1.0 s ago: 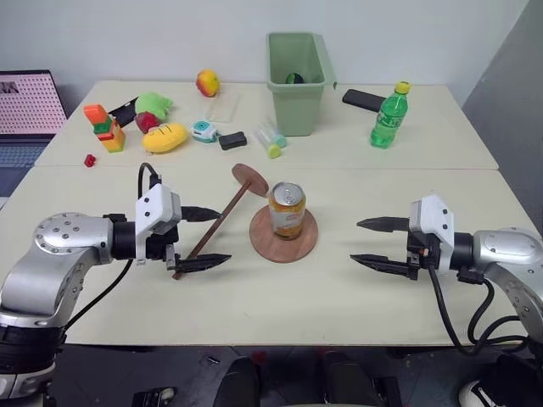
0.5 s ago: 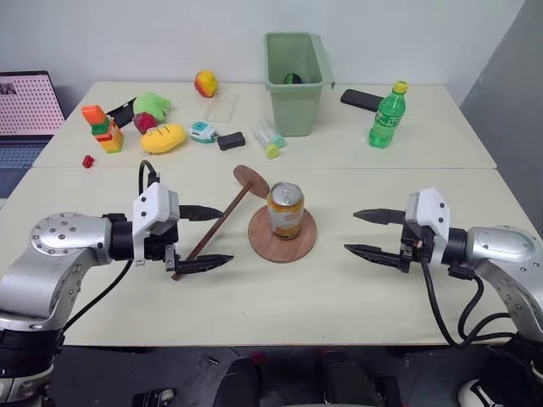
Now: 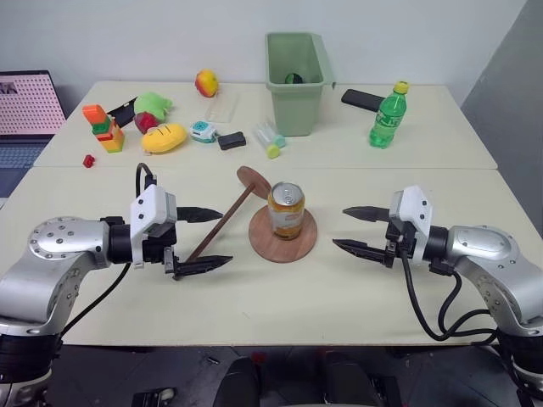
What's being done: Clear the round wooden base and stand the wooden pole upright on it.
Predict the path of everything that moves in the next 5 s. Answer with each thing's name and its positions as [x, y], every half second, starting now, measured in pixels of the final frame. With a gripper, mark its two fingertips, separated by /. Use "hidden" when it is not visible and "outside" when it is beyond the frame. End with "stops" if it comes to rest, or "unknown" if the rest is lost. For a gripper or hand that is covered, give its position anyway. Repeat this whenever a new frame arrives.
orange drink can: [287, 210] [287, 210] [281, 208] [273, 207] [297, 192] [353, 167] [383, 162] [387, 163] [396, 165] stops
wooden pole with disc top: [231, 210] [232, 212] [231, 213] [227, 215] [227, 215] [226, 216] [225, 216] [228, 215] [235, 214] [219, 206] [208, 218]
left gripper: [233, 257]/[224, 215] [234, 252]/[225, 209] [241, 254]/[232, 210] [243, 260]/[234, 216] [246, 249]/[236, 207] [255, 231]/[241, 191] [260, 228]/[247, 188] [253, 229]/[240, 192] [233, 226]/[215, 200] [231, 216]/[221, 206] [218, 226]/[210, 215]
right gripper: [332, 241]/[342, 211] [327, 249]/[339, 211] [284, 227]/[302, 201] [259, 226]/[279, 200] [278, 205]/[303, 187] [332, 173]/[360, 163] [364, 173]/[390, 169] [361, 204]/[382, 189] [348, 240]/[354, 196] [340, 237]/[346, 192] [334, 236]/[340, 192]

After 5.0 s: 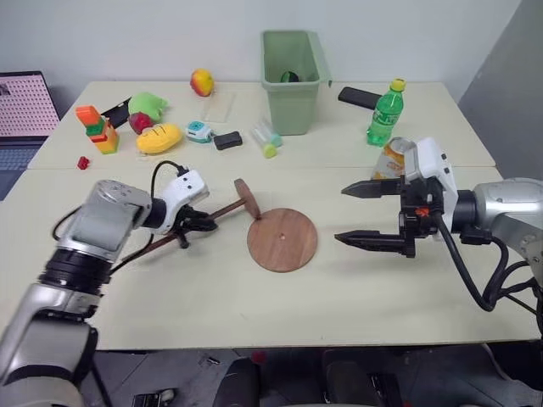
wooden pole with disc top: [208, 218] [201, 228] [201, 226] [225, 156] [292, 103] [303, 158] [299, 161] [295, 163] [292, 164] [288, 170] [291, 172]
left gripper: [218, 226]/[210, 215] [214, 249]/[209, 225] [213, 235]/[210, 222] [235, 176]/[229, 170] [320, 129]/[315, 123] [323, 182]/[321, 174] [319, 187]/[316, 178] [316, 189]/[313, 181] [313, 187]/[310, 179] [311, 192]/[307, 184] [312, 195]/[309, 187]
right gripper: [334, 236]/[340, 192] [327, 232]/[335, 188] [322, 231]/[331, 187] [321, 216]/[336, 176] [330, 243]/[342, 202] [335, 249]/[347, 211] [338, 259]/[350, 220] stops

